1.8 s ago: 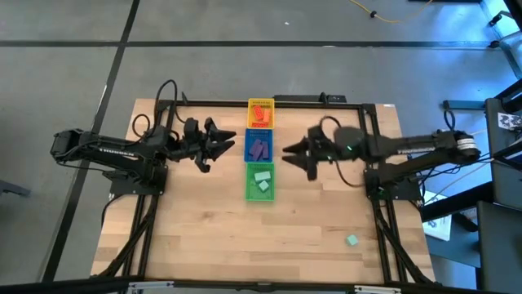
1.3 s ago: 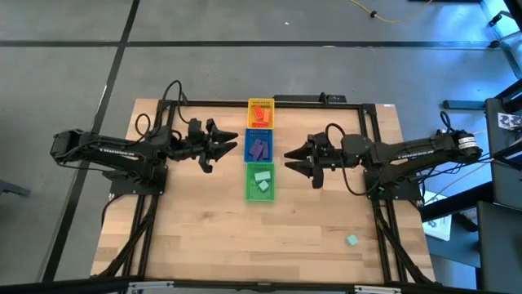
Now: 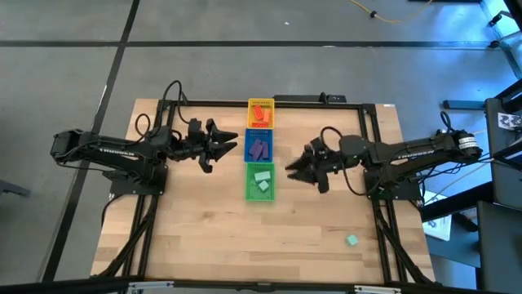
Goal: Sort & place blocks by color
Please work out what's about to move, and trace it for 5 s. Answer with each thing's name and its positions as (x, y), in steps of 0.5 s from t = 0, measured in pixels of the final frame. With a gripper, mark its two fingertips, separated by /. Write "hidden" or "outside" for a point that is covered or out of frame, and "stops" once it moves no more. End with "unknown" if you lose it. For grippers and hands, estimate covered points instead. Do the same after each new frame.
robot's right gripper: (288, 176)/(285, 168) (338, 230)/(345, 226) (350, 236)/(360, 233) (346, 239)/(356, 236) (345, 240)/(354, 236) (347, 239)/(356, 234) (348, 241)/(357, 237) (349, 243)/(359, 240) (348, 242)/(358, 240) (344, 246)/(354, 243) (344, 245)/(354, 243)

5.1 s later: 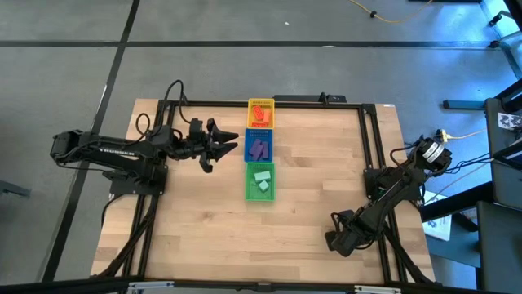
mint green cube: hidden hidden (316, 212) (285, 150) (285, 147) (260, 171) (259, 178) (259, 179) (262, 185) stops
robot's right gripper: (344, 245)/(354, 243) (342, 246)/(348, 244) (313, 216)/(317, 213) (280, 157)/(281, 152) (279, 153)/(280, 148) (259, 175)/(260, 170) (259, 188)/(261, 182) (259, 188)/(261, 181) (256, 190)/(259, 178) (276, 183)/(278, 169) (290, 165)/(290, 155)

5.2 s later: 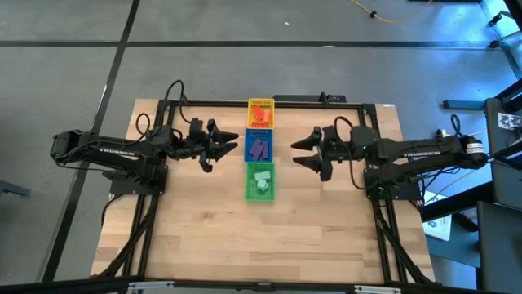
robot's left gripper: (239, 136)/(238, 143) (239, 136)/(238, 143) (229, 141)/(229, 142) (209, 145)/(209, 145) (208, 152)/(208, 152) stops
robot's right gripper: (293, 159)/(291, 146) (294, 160)/(292, 146) (294, 160)/(291, 146) (294, 160)/(291, 146) (294, 160)/(291, 146) (298, 158)/(296, 148) (324, 161)/(324, 161) (334, 173)/(334, 173) (326, 173)/(326, 173) stops

